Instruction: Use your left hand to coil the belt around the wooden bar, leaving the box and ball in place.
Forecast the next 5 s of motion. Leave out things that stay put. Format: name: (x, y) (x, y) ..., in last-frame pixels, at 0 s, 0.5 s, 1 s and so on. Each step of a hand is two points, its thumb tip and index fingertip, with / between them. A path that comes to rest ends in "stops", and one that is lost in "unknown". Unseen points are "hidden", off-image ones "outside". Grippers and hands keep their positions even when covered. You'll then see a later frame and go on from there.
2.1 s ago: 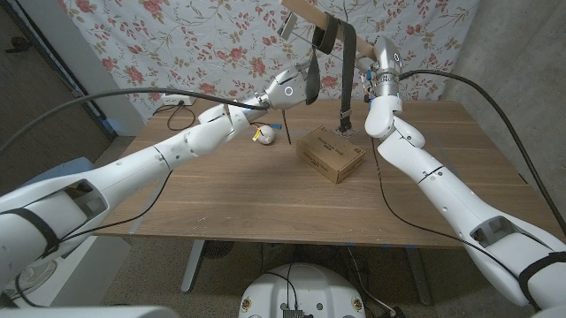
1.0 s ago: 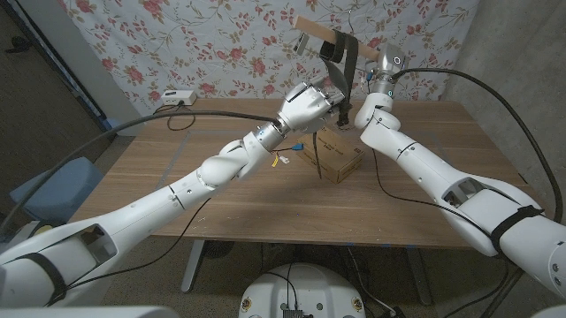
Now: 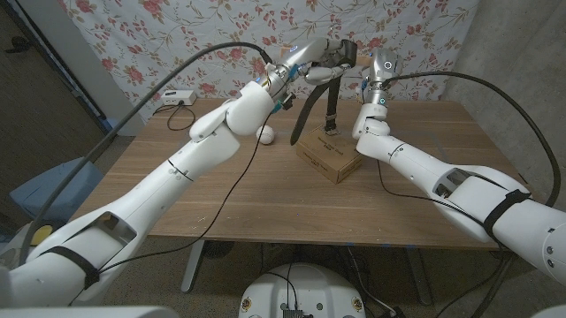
black leather belt: (328, 88) (329, 60) (323, 70) (316, 79) (315, 89) (316, 96) (320, 93) (320, 96) (310, 116) (305, 120) (302, 126)
wooden hanger bar with metal clips: (330, 61) (334, 54) (328, 65) (322, 76) (320, 80) (319, 81) (322, 77) (325, 73) (325, 73) (322, 79) (322, 87)
left robot hand: (345, 68)/(348, 48) (346, 32)/(341, 14) (340, 18)/(332, 8) (334, 4)/(324, 1) (333, 4)/(323, 0) (330, 6)/(321, 0) (310, 4)/(302, 0) (277, 4)/(269, 0) (254, 7)/(250, 0) (246, 6)/(245, 0) (250, 0)/(240, 0)
right robot hand: (363, 71)/(373, 56) (362, 72)/(372, 56) (359, 76)/(365, 59) (357, 80)/(357, 62) (358, 82)/(357, 64) (359, 83)/(359, 64) (362, 81)/(363, 61) (365, 78)/(367, 58) (364, 78)/(368, 59) (361, 83)/(366, 65) (359, 88)/(363, 71)

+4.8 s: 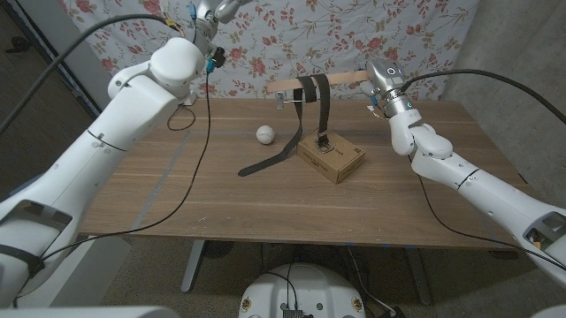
black leather belt: (303, 123) (300, 130) (297, 135) (297, 138) (296, 142) (296, 144) (296, 145) (297, 146) (299, 149) stops
wooden hanger bar with metal clips: (322, 83) (321, 93) (320, 103) (320, 112) (321, 122) (322, 128) (322, 132) (323, 137) (322, 141) stops
left robot hand: (249, 0)/(241, 0) (251, 0)/(240, 0) (249, 2)/(239, 0) (247, 2)/(238, 0) (247, 3)/(236, 0) (246, 4)/(235, 0) (245, 5)/(233, 0) (244, 6)/(231, 0) stops
right robot hand: (360, 86)/(364, 69) (357, 91)/(361, 75) (355, 98)/(358, 81) (353, 105)/(355, 86) (351, 113)/(354, 94) (352, 119)/(354, 101) (353, 122)/(354, 106) (354, 126)/(355, 110) (357, 135)/(355, 122) (357, 138)/(353, 130) (352, 129)/(349, 123)

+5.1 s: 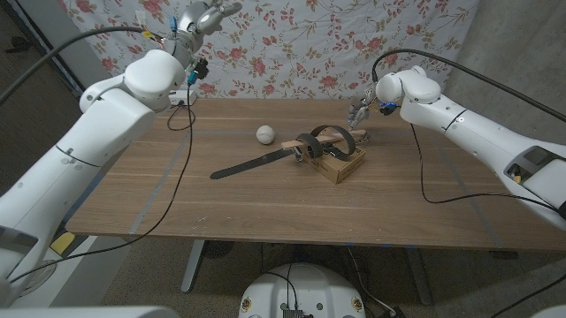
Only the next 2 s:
left robot hand: (241, 6)/(228, 0) (240, 11)/(227, 3) (238, 15)/(225, 7) (237, 19)/(225, 11) (237, 22)/(226, 15)
right robot hand: (351, 127)/(348, 121) (347, 112)/(344, 104) (343, 97)/(339, 88) (342, 85)/(338, 74) (347, 79)/(342, 64)

